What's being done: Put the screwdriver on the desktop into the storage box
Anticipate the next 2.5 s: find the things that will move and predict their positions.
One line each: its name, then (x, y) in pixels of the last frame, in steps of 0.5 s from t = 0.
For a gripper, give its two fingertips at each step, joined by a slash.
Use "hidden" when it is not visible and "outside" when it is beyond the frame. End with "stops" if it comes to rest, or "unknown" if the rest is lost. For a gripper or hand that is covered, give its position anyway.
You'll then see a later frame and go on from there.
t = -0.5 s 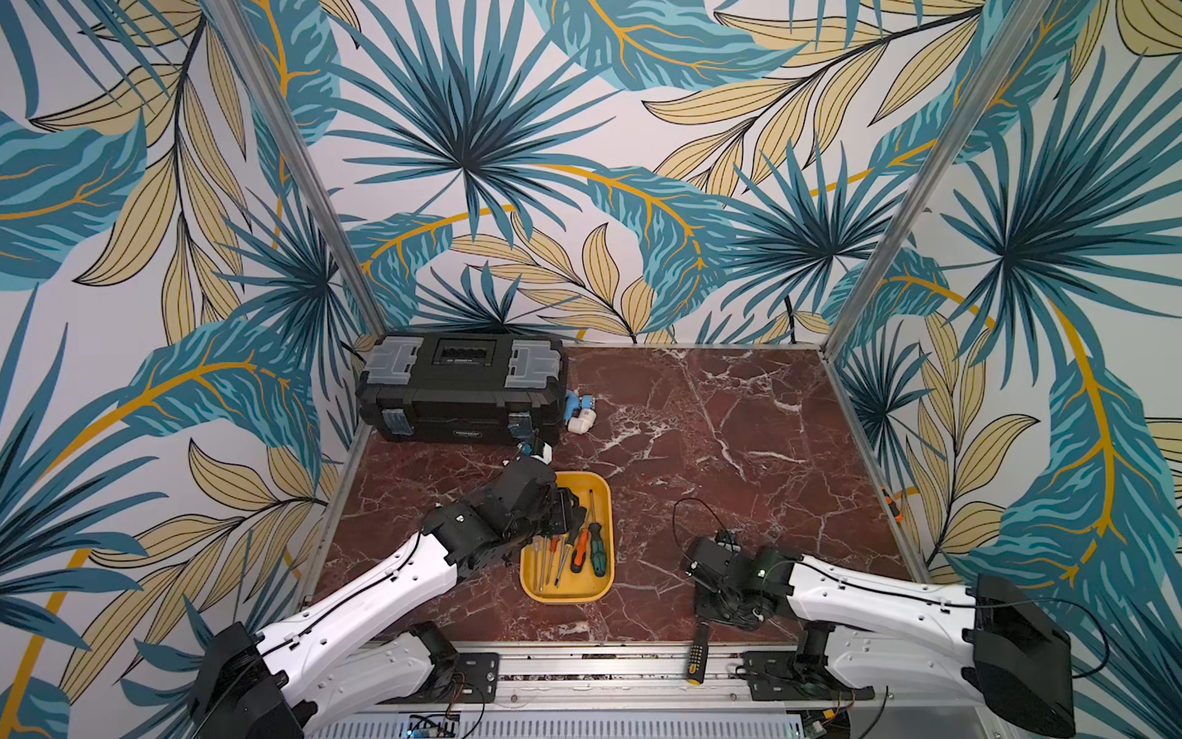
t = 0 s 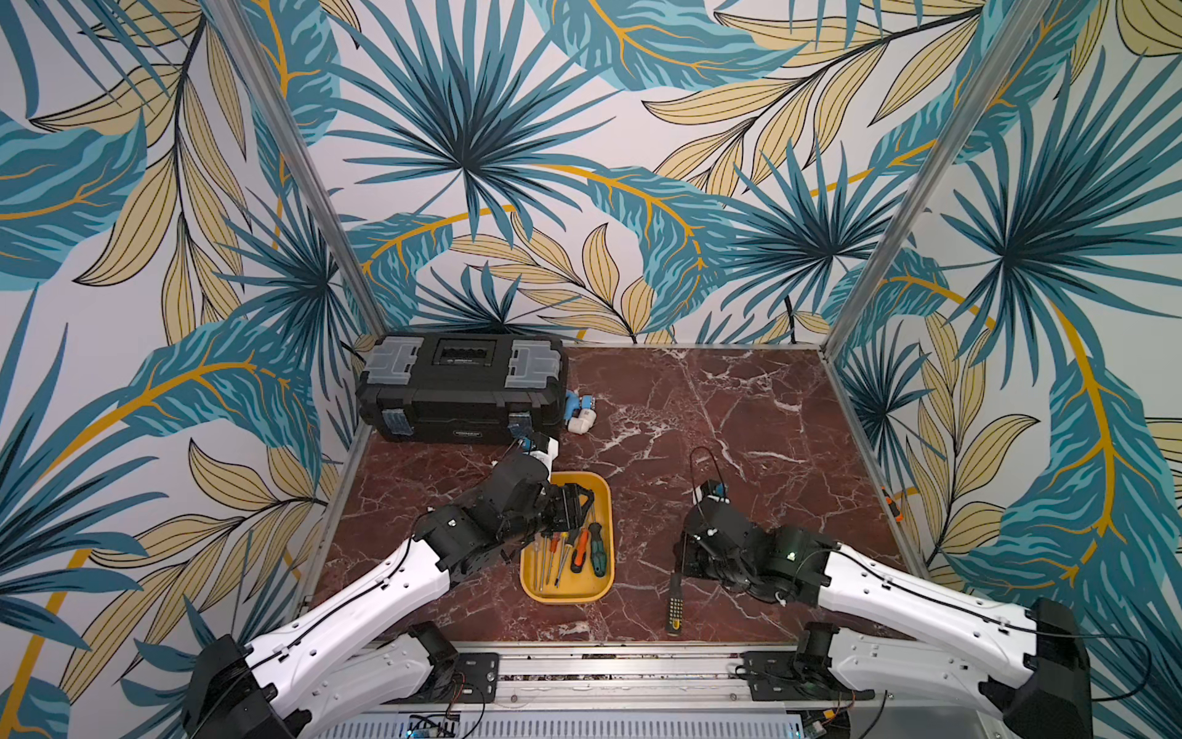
black and yellow screwdriver: (676, 591) (626, 575) (585, 562) stops
left gripper: (585, 495)/(578, 523) (555, 485)/(552, 511) (503, 477)/(504, 500) (427, 471)/(424, 490) (432, 463)/(428, 478) (432, 462)/(428, 477)
right gripper: (676, 565)/(687, 567) (659, 523)/(665, 508) (670, 487)/(671, 460) (746, 477)/(747, 460) stops

